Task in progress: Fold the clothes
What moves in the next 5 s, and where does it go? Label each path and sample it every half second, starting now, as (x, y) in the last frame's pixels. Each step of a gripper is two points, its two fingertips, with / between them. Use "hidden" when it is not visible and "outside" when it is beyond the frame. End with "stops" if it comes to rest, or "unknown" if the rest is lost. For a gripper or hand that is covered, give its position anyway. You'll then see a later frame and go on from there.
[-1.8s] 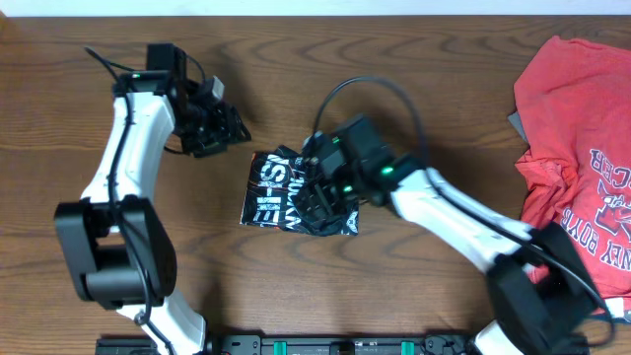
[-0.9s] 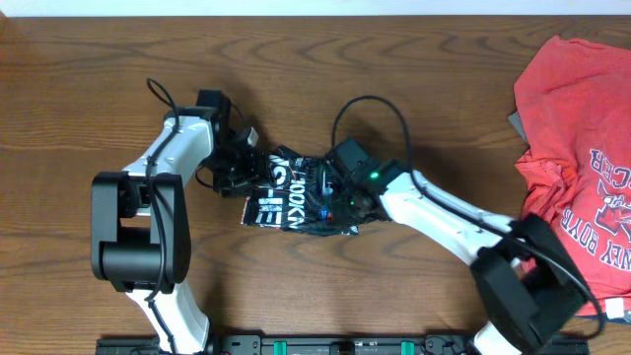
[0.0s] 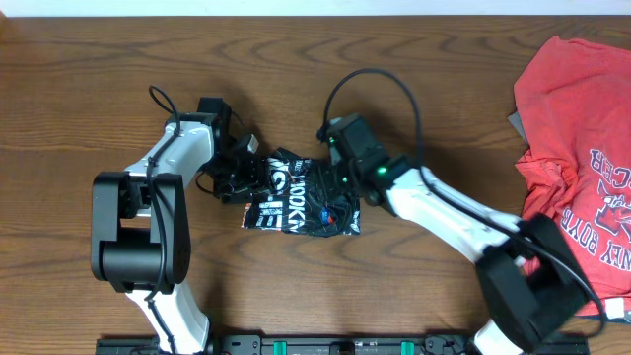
black printed jersey: (302, 194) (302, 194) (302, 194) (302, 195) (304, 196) (305, 196) (306, 196) (305, 197) (292, 203) (286, 207) (287, 207)
robot's left gripper: (253, 200)/(276, 192) (253, 200)/(276, 192) (252, 200)/(276, 192) (252, 200)/(276, 192) (252, 200)/(276, 193) (252, 199)/(276, 191) (253, 127)/(277, 123) (262, 162)/(283, 159) (238, 217)/(263, 213) (222, 218)/(262, 209) (239, 166)/(278, 165)
robot's right gripper: (313, 179)/(331, 173) (354, 176)/(361, 175) (343, 158)/(360, 156) (316, 207)/(331, 200) (355, 222)/(357, 222) (375, 214)/(384, 214) (353, 209)/(363, 208) (332, 242)/(342, 239) (338, 206)/(353, 203) (352, 192)/(372, 188) (355, 196)/(376, 191)

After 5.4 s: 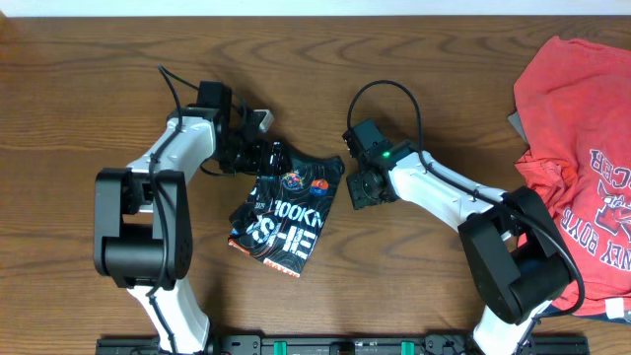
black printed jersey: (287, 207) (292, 212) (243, 154) (130, 155) (115, 161) (100, 167) stops
robot's left gripper: (257, 166)/(291, 168) (290, 176)/(291, 176) (206, 127)/(206, 126) (84, 149)/(84, 148) (51, 185)/(54, 146) (52, 152)/(61, 110) (206, 145)/(246, 132) (220, 231)/(268, 231) (210, 205)/(261, 207) (172, 219)/(231, 227) (169, 221)/(229, 229)
robot's right gripper: (356, 198)/(378, 193) (358, 199)/(379, 195) (393, 195)/(416, 193) (410, 187)/(434, 187) (410, 187)/(435, 187) (408, 186)/(435, 187) (397, 174)/(440, 185) (412, 211)/(455, 230) (430, 191)/(479, 202) (464, 218)/(520, 221) (466, 246)/(523, 251)

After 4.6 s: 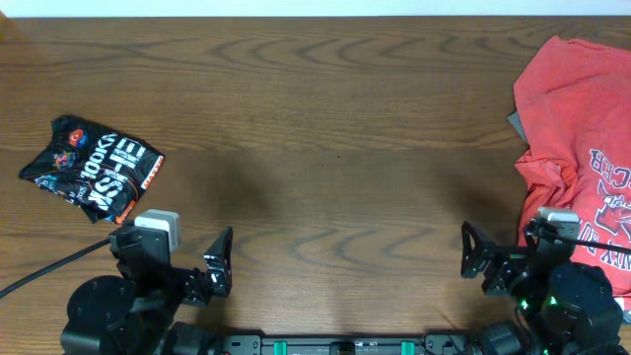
robot's left gripper: (170, 221)/(230, 229) (169, 221)/(229, 229) (169, 221)/(229, 229) (170, 221)/(230, 229) (170, 222)/(230, 229) (170, 222)/(230, 229) (170, 222)/(230, 229) (159, 235)/(218, 236) (173, 217)/(226, 216) (178, 200)/(230, 201) (178, 200)/(230, 201)
robot's right gripper: (466, 224)/(522, 227) (467, 250)/(523, 255) (483, 234)/(541, 241) (477, 197)/(537, 199) (464, 197)/(520, 197) (459, 198)/(514, 196) stops

